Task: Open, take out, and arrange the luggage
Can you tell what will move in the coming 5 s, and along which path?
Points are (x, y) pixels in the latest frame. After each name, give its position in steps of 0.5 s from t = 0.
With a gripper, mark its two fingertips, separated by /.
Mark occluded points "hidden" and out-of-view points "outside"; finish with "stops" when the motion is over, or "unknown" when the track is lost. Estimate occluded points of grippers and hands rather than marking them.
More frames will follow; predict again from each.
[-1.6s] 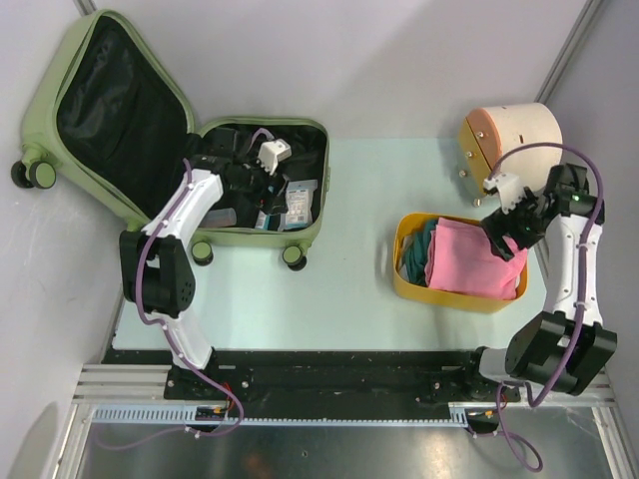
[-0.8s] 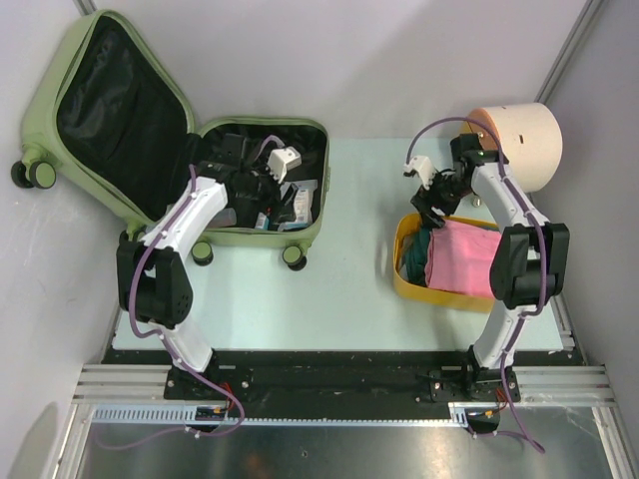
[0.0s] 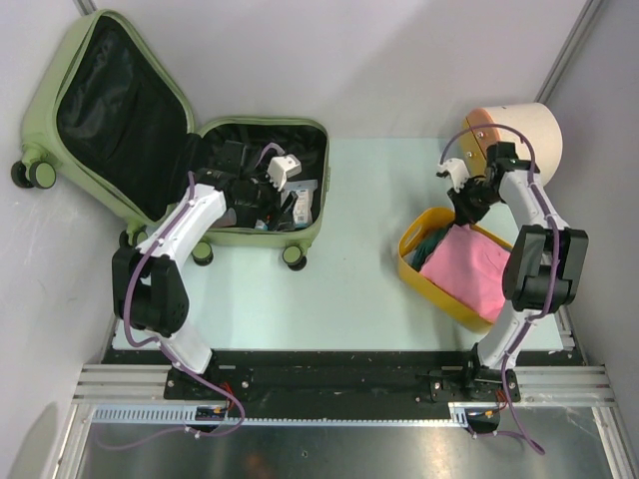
yellow basket with clothes: (466, 271) (509, 275) (535, 277) stops
round cream drawer cabinet: (510, 151) (510, 151) (510, 151) (510, 151) (510, 151) (510, 151) (509, 151) (498, 154) (473, 165) (454, 174) (451, 177)
robot's left gripper: (279, 207)/(295, 226) (278, 209)/(295, 227) (278, 208)/(295, 226) (280, 203)/(297, 222) (280, 203)/(297, 222) (281, 203)/(298, 221) (281, 202)/(298, 220) (285, 191)/(303, 209) (323, 184)/(338, 204) (381, 182)/(396, 201) (400, 191)/(411, 203)
robot's right gripper: (458, 222)/(458, 222) (534, 237)/(534, 237) (541, 218)/(564, 209) (496, 145)/(524, 139) (493, 141)/(522, 139) (488, 136)/(518, 134) (484, 141)/(513, 137) (484, 140)/(504, 137) (458, 156)/(476, 154) (434, 168)/(450, 166) (430, 170)/(447, 167)

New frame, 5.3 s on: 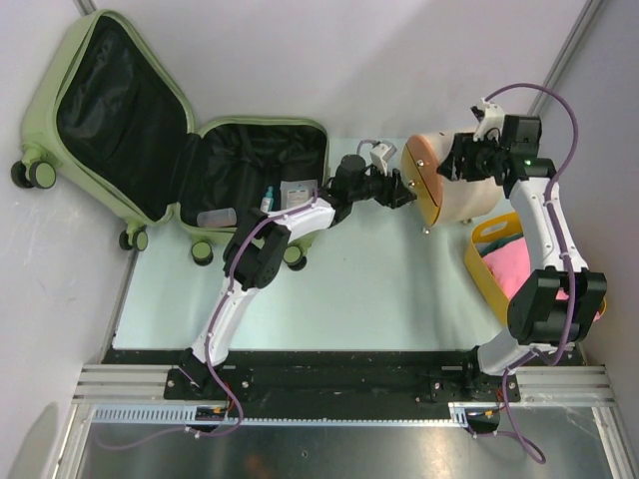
robot's left gripper: (405, 190)/(417, 197) (403, 205)/(414, 201) (404, 202)/(413, 199) (408, 205)/(414, 202) (409, 205)/(412, 203) (397, 212)/(400, 210) stops
robot's right gripper: (441, 170)/(457, 169) (447, 172)/(458, 172) (447, 172)/(458, 172) (448, 172)/(459, 172) (449, 172)/(460, 172) (450, 173)/(461, 173) (441, 176)/(464, 173) (435, 182)/(467, 174) (426, 177)/(458, 162) (393, 194)/(405, 184) (402, 206)/(410, 199)

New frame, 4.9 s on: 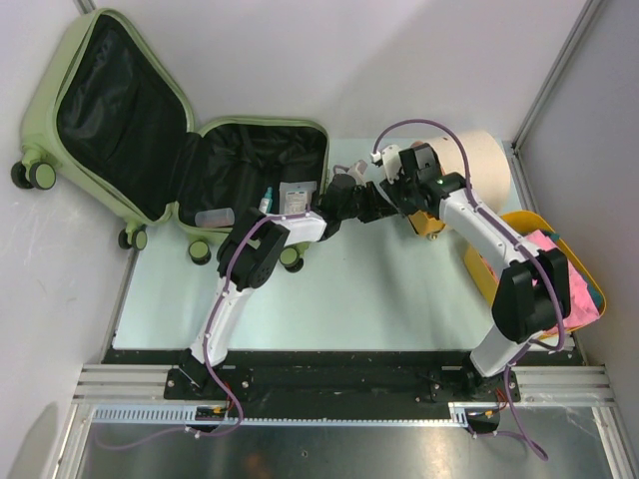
teal tube: (264, 210) (264, 210) (264, 210) (264, 210) (264, 210) (264, 210) (264, 210) (264, 210) (272, 175) (289, 146) (311, 150)
robot's left gripper: (393, 211)/(396, 210) (392, 211)/(395, 210) (385, 214)/(388, 213) (370, 205)/(387, 201) (307, 164)/(328, 165) (218, 179)/(241, 188) (256, 201)/(273, 203) (262, 207)/(272, 208) (275, 176)/(277, 175) (296, 139)/(298, 137) (308, 137)/(309, 135)
robot's right gripper: (400, 207)/(408, 201) (419, 196)/(429, 187) (420, 196)/(430, 188) (411, 196)/(429, 183) (382, 169)/(411, 153) (358, 173)/(382, 155) (356, 175)/(381, 163) (354, 169)/(379, 158) (342, 167)/(362, 159) (299, 168)/(315, 162) (298, 164)/(302, 163)

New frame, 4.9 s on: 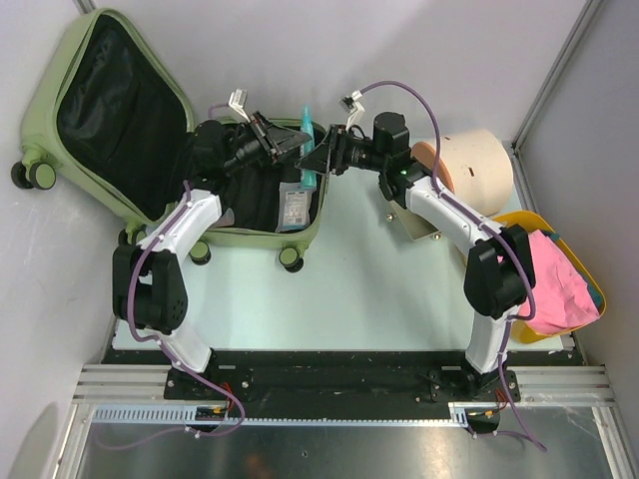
teal tube: (308, 149) (341, 162) (402, 193) (410, 203) (409, 208) (416, 209) (421, 209) (422, 209) hidden hidden hidden
robot's left gripper: (308, 138)/(309, 135) (295, 160)/(305, 146) (279, 172)/(296, 164) (279, 175)/(296, 168) (279, 175)/(296, 168) (279, 176)/(297, 168) (279, 177)/(297, 170) (278, 179)/(296, 173) (276, 181)/(294, 174) (281, 180)/(299, 178) (285, 181)/(301, 185)
robot's right gripper: (296, 164)/(302, 163) (325, 173)/(331, 172) (400, 198)/(410, 196) (404, 208)/(413, 206) (406, 211)/(415, 208) (389, 205)/(409, 199) (374, 208)/(378, 206) (395, 210)/(398, 207) (415, 204)/(419, 198) (388, 206)/(394, 179) (419, 208)/(411, 181)

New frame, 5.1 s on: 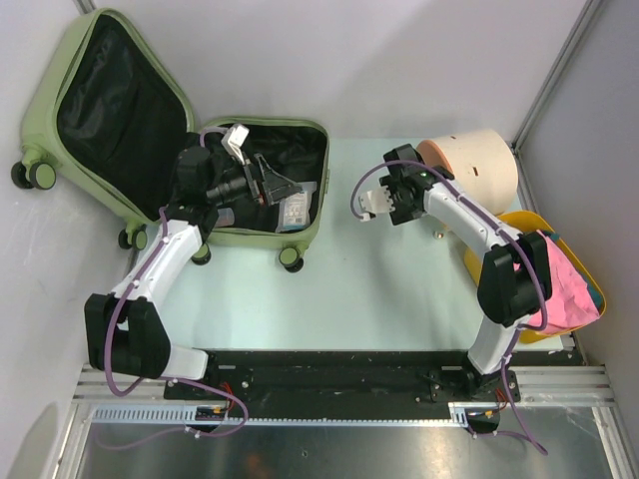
robot's left gripper: (285, 182)/(301, 186) (286, 183)/(301, 185) (286, 184)/(302, 185) (286, 183)/(302, 184) (286, 183)/(302, 183) (287, 182)/(302, 182) (287, 182)/(302, 182) (271, 181)/(289, 179) (258, 193)/(280, 192) (270, 209)/(293, 211) (204, 195)/(226, 218)
robot's right gripper: (423, 205)/(415, 181) (428, 199)/(421, 181) (422, 195)/(418, 186) (416, 203)/(409, 189) (430, 200)/(424, 187) (424, 194)/(421, 188) (395, 203)/(392, 197) (383, 218)/(371, 190) (349, 197)/(356, 164) (342, 187)/(360, 163) (339, 193)/(357, 169)

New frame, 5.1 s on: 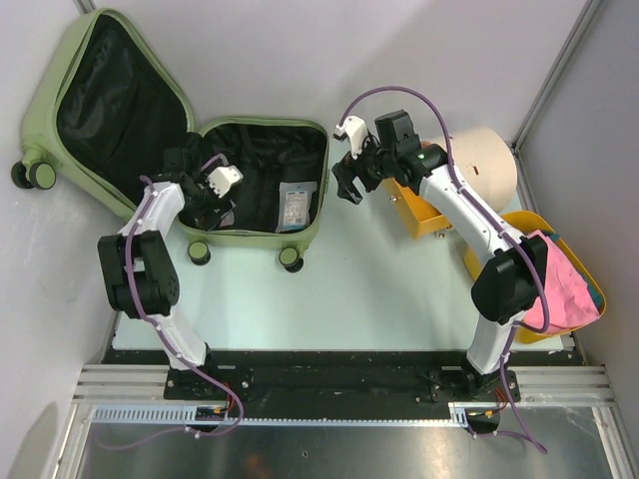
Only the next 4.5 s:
clear plastic case: (216, 218) (218, 210) (250, 182) (280, 161) (290, 162) (326, 160) (399, 182) (420, 200) hidden hidden
robot's left gripper: (200, 202)/(219, 224) (217, 202)/(225, 213) (246, 152)/(256, 156) (279, 156)/(287, 150) (286, 158)/(293, 152) (281, 154)/(296, 143) (282, 160)/(299, 151) stops
robot's right gripper: (339, 195)/(356, 171) (339, 198)/(357, 175) (321, 177)/(340, 161) (278, 185)/(297, 173) (283, 170)/(295, 164) (314, 168)/(325, 163) (401, 178)/(416, 171) (401, 191)/(424, 179) (377, 197)/(379, 196) (395, 191)/(395, 191)

